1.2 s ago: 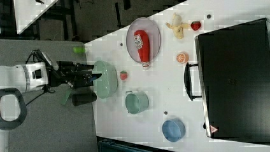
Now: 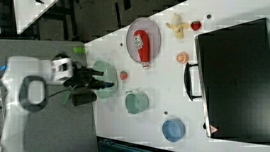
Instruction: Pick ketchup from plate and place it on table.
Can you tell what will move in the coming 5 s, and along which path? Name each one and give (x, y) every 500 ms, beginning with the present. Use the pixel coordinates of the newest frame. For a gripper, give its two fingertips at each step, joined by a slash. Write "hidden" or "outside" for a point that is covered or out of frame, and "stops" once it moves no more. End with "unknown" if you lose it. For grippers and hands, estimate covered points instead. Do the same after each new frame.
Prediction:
red ketchup bottle: (143, 47) (143, 47) (143, 47) (143, 47) (143, 47) (141, 46) (132, 46) (112, 47) (124, 61) (138, 75) (151, 89)
black robot gripper: (104, 73)/(114, 84) (120, 64)/(127, 71) (137, 54)/(140, 57) (145, 49)/(147, 49) (147, 45)/(149, 46) (146, 44)/(148, 45) (137, 45)/(139, 45) (118, 47)/(120, 48) (130, 61)/(132, 62) (143, 77)/(146, 77) (157, 92)/(159, 92)

